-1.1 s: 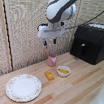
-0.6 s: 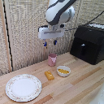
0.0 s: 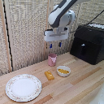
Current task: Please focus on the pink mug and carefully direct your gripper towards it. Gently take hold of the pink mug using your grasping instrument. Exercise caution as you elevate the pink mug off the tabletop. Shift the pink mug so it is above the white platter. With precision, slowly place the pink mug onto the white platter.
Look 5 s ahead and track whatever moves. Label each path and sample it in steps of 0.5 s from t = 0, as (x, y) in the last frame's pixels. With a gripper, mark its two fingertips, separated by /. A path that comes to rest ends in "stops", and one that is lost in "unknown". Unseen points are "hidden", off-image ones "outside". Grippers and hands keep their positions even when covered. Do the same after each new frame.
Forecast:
pink mug: (52, 60) (52, 60) (52, 60) (52, 60) (52, 60) (52, 53) (52, 47) (49, 38) (45, 36) (40, 40) (32, 49)
gripper: (60, 46)/(52, 47) (63, 50)/(56, 52) (61, 54)/(54, 56) (60, 58)/(53, 59) (58, 59)/(54, 59) (56, 57)/(56, 57) (56, 47)/(56, 47) (53, 38)/(53, 38) (49, 36)/(49, 36) (45, 39)/(44, 39) (38, 47)/(38, 47)

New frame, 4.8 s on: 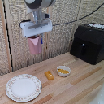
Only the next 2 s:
pink mug: (35, 45) (26, 59) (22, 71) (22, 75) (22, 79)
gripper: (41, 44)/(40, 44) (32, 56)/(32, 56) (28, 69)/(27, 69) (28, 77)/(28, 77) (26, 78)/(25, 78)

